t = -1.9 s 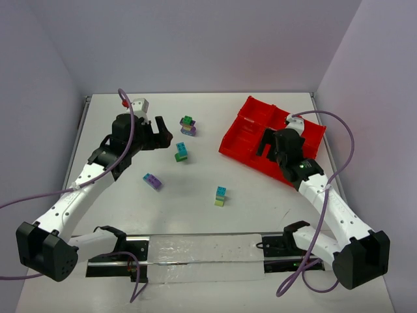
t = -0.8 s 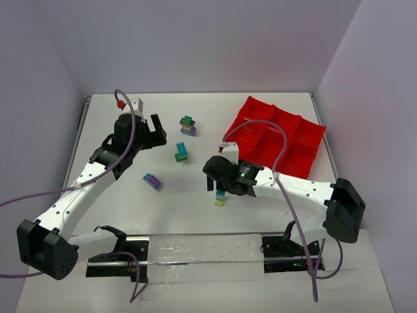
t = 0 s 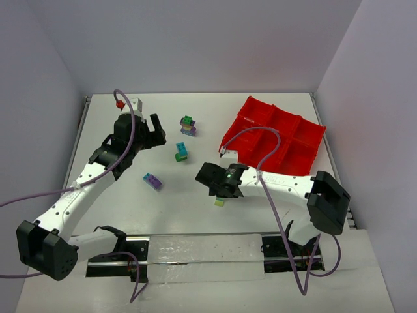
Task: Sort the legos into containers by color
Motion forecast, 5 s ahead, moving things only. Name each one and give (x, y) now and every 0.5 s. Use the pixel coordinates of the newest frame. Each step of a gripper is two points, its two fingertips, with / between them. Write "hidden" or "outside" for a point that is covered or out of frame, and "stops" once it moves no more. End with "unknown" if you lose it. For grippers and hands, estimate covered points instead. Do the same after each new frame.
small cyan square brick: hidden hidden hidden (217, 170) (212, 169) (211, 169) (211, 169) (223, 154) hidden hidden (246, 144)
small lime square brick: hidden hidden (216, 171) (213, 173) (207, 173) (206, 173) (206, 174) (207, 171) (203, 159) (200, 154) (200, 156)
small cyan square brick: (220, 199) (221, 196) (214, 174) (210, 176) (203, 177) (201, 178) (202, 179) (202, 177) (199, 165) (197, 159) (197, 161)
long lime brick: (220, 202) (221, 199) (214, 177) (207, 179) (199, 181) (197, 183) (197, 184) (197, 181) (196, 170) (194, 165) (194, 167)
robot's left gripper: (142, 136)/(164, 132) (141, 136)/(163, 132) (153, 139)/(174, 137) (182, 146)/(194, 153) (194, 158)/(199, 167) (203, 168)/(205, 177) (205, 172)/(205, 174) (205, 169)/(206, 172) (198, 156)/(201, 158) (195, 152)/(199, 154) (195, 154)/(199, 156)
robot's right gripper: (217, 190)/(230, 191) (219, 191)/(227, 191) (215, 172)/(223, 171) (217, 167)/(222, 165) (210, 168)/(212, 165) (209, 169)/(210, 166) (208, 170)/(210, 167) (217, 158)/(221, 156) (249, 140)/(257, 141) (243, 131)/(250, 132) (238, 125)/(254, 126)

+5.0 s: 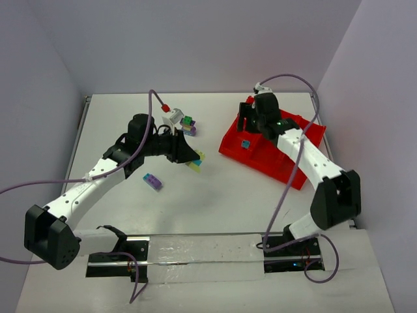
small lime square brick: (200, 156) (203, 158) (205, 160) (205, 160) (205, 159) (205, 158) (204, 156) (204, 155) (211, 152) (237, 138) (263, 130)
robot's left gripper: (196, 154)/(199, 156) (201, 160)/(202, 164) (203, 158)/(204, 161) (203, 158)/(204, 161) (203, 158)/(204, 161) (203, 157)/(203, 161) (197, 153)/(200, 163) (198, 155)/(199, 164) (200, 159)/(200, 162) (197, 161)/(199, 164) (193, 152)/(196, 154)
robot's right gripper: (238, 125)/(254, 125) (223, 147)/(230, 137) (216, 164)/(220, 152) (209, 164)/(212, 157) (205, 165)/(206, 161) (204, 164)/(205, 160) (204, 161)/(205, 157) (204, 161)/(205, 157) (204, 161)/(206, 157) (215, 146)/(218, 143) (261, 136)/(268, 138)

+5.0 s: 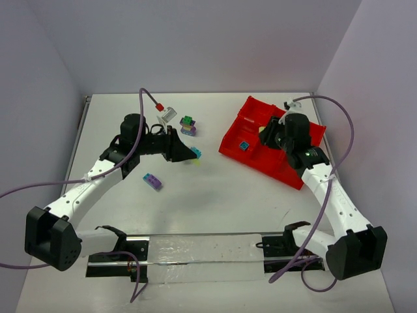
small lime square brick: (263, 130) hidden (271, 154) hidden hidden hidden hidden hidden hidden (271, 154) (271, 154)
small cyan square brick: (195, 153) (195, 150) (196, 151) (197, 154) (198, 156) (197, 156) (195, 155) (197, 153) (202, 151) (233, 134) hidden
robot's right gripper: (259, 135)/(267, 136) (261, 147)/(279, 150) (241, 138)/(255, 137) (208, 160)/(212, 153) (201, 159)/(204, 153) (198, 158)/(200, 154) (198, 157)/(199, 153) (201, 154)/(202, 150) (205, 151)/(207, 148) (236, 133)/(241, 133) (240, 137)/(247, 138)

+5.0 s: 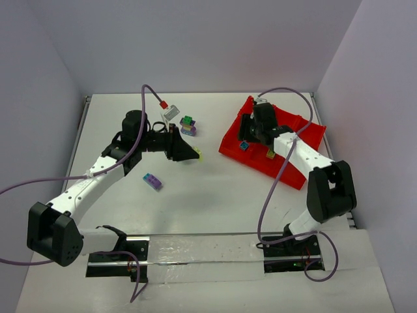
long lime brick: (197, 155) (210, 149) (253, 141) (265, 149) (270, 153) (273, 156) (273, 156) (273, 156) hidden hidden hidden
rounded cyan brick: hidden (182, 149) (182, 149) hidden hidden (182, 149) (182, 149) (182, 149) (190, 144) (210, 143) (214, 145)
lime brick: hidden (182, 155) (182, 155) hidden hidden (182, 155) (182, 155) (182, 155) (192, 149) (216, 149) hidden
dark green brick: hidden (180, 158) (180, 158) hidden hidden (180, 158) (180, 158) (181, 157) (192, 152) (218, 153) hidden
robot's left gripper: (197, 152)/(199, 155) (207, 148)/(210, 149) (251, 140)/(255, 140) (262, 142)/(273, 142) (254, 137)/(271, 137) (184, 128)/(207, 124) (171, 150)/(191, 146) (174, 152)/(188, 149) (179, 151)/(186, 150) (207, 142)/(212, 144) (213, 145)/(216, 147)
robot's right gripper: (238, 136)/(249, 137) (245, 125)/(263, 127) (281, 122)/(301, 129) (288, 132)/(309, 140) (289, 134)/(310, 142) (275, 138)/(295, 144) (272, 137)/(291, 143) (271, 138)/(291, 143) (267, 139)/(286, 143) (223, 158)/(237, 145) (216, 157)/(231, 144)

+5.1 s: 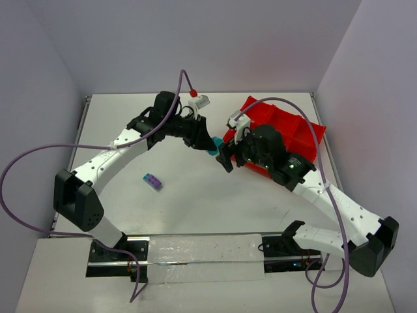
rounded cyan brick: (215, 145) (205, 132) (194, 130) (194, 135) (194, 135) (197, 132) (200, 135) (200, 135) (200, 134) (199, 132) (190, 129)
lime brick: hidden (213, 137) (201, 133) (199, 140) (199, 139) (204, 137) (207, 140) (208, 140) (208, 139) (207, 137) (197, 133)
dark green brick: hidden (214, 141) (205, 136) (202, 142) (202, 143) (207, 141) (209, 145) (210, 145) (211, 146) (216, 148) (238, 142)
robot's left gripper: (213, 146)/(217, 148) (203, 132)/(209, 130) (193, 129)/(199, 123) (191, 137)/(197, 132) (191, 137)/(197, 132) (195, 136)/(200, 133) (198, 137)/(202, 135) (198, 136)/(202, 135) (199, 136)/(203, 134) (197, 134)/(201, 132) (187, 131)/(192, 129)
robot's right gripper: (217, 157)/(232, 143) (228, 146)/(245, 138) (218, 154)/(236, 144) (203, 150)/(220, 136) (205, 144)/(222, 137) (213, 152)/(225, 139) (211, 157)/(222, 142) (204, 155)/(214, 142) (205, 147)/(210, 142) (212, 151)/(218, 145) (237, 144)/(244, 141)

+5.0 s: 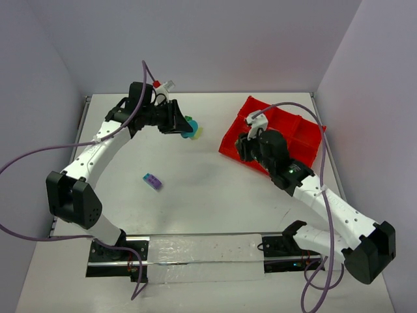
rounded cyan brick: (190, 129) (193, 135) (192, 133) (191, 132) (194, 132) (204, 132) (207, 128) (208, 124) (207, 123) (207, 122) (207, 119)
lime brick: (197, 133) (199, 140) (198, 137) (197, 136) (200, 137) (211, 137) (215, 134) (216, 130) (217, 128) (217, 129) (223, 132)
dark green brick: (238, 142) hidden hidden hidden (260, 112) hidden hidden hidden hidden hidden hidden
robot's left gripper: (187, 131)/(192, 129) (190, 136)/(196, 136) (189, 134)/(195, 134) (188, 133)/(194, 133) (190, 134)/(196, 134) (201, 133)/(207, 133) (204, 125)/(207, 126) (207, 123)/(208, 124) (207, 122)/(208, 124) (206, 122)/(208, 124) (206, 118)/(208, 120)
robot's right gripper: (237, 144)/(244, 141) (252, 122)/(260, 123) (253, 106)/(260, 108) (249, 107)/(256, 109) (247, 105)/(262, 110) (235, 117)/(249, 114) (221, 140)/(227, 134) (219, 135)/(222, 129) (217, 128)/(217, 124) (213, 128)/(212, 126) (225, 131)/(226, 129)

